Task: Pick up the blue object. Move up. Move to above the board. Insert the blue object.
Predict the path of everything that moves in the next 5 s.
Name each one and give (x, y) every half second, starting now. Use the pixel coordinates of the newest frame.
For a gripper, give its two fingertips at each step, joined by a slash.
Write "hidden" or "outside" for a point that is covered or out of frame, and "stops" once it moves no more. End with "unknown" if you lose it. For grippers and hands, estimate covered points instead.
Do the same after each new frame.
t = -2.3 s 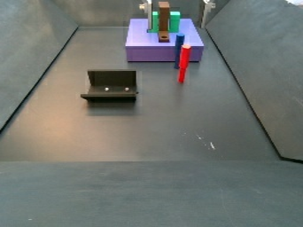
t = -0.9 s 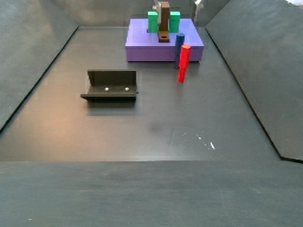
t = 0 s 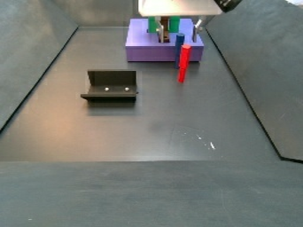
blue peg: (179, 50) (179, 50) (179, 50) (179, 50) (180, 50) (182, 50) (182, 49) (183, 43) (184, 37) (184, 33) hidden
gripper: (162, 41)/(192, 41) (165, 47)/(194, 46) (165, 46)/(194, 46) (166, 45)/(195, 45) (166, 45)/(195, 45) (174, 45)/(187, 45) (174, 45)/(187, 45) (176, 45)/(189, 44) (173, 43)/(187, 43) (177, 7)/(193, 7) outside

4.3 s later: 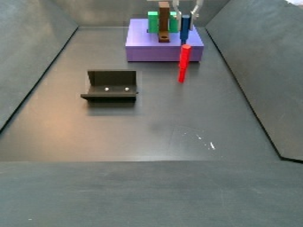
blue peg: (184, 33) hidden hidden hidden hidden (162, 1) (163, 5) (163, 7) (163, 9) stops
gripper: (176, 29)/(190, 29) outside outside outside outside outside outside outside (156, 3)/(167, 3) (156, 7)/(167, 7) (154, 7)/(165, 7)

